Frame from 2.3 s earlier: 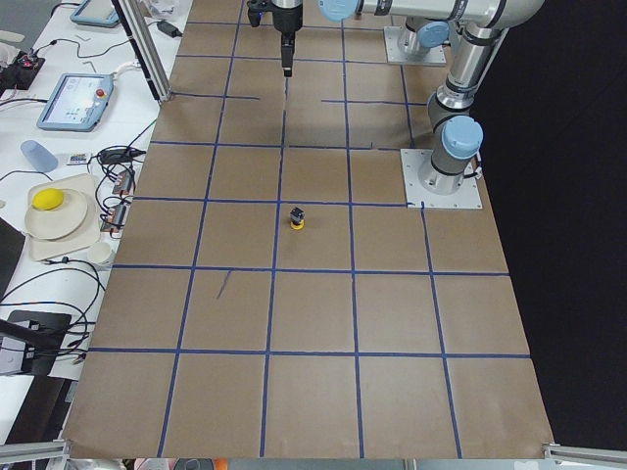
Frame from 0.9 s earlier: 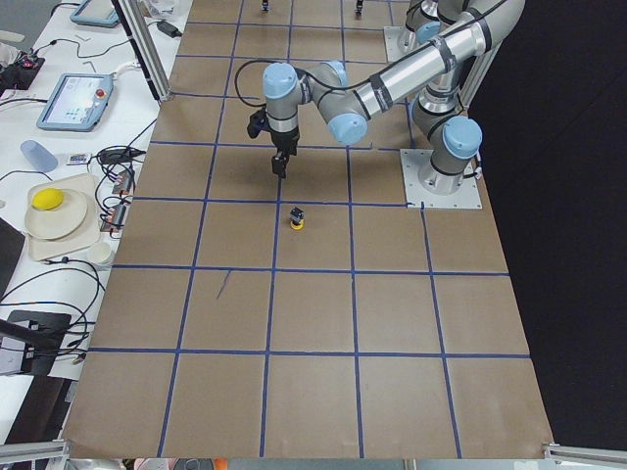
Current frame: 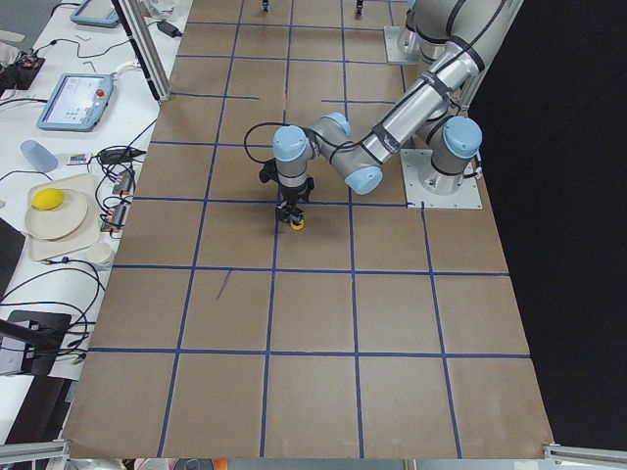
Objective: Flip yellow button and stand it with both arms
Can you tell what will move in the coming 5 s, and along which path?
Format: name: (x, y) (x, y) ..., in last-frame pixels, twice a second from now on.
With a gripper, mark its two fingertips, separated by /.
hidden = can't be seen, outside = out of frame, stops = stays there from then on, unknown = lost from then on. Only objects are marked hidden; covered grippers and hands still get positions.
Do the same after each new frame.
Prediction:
yellow push button with black body: (297, 218) (293, 214) (289, 209) (285, 164) hidden hidden hidden hidden hidden hidden hidden
robot gripper: (289, 221)/(298, 213) (288, 216)/(294, 210) (286, 211)/(291, 207) (277, 171)/(281, 167) outside outside outside outside outside outside outside

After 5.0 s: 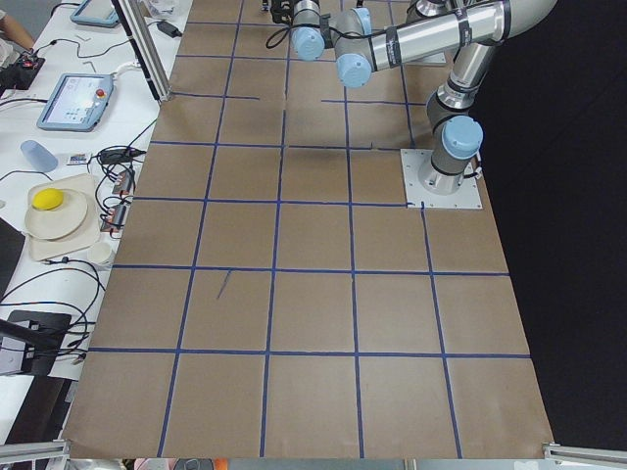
robot gripper: outside outside outside outside outside (294, 81)/(294, 74) (290, 82)/(290, 75) (286, 82)/(286, 75) (283, 82)/(283, 75) stops

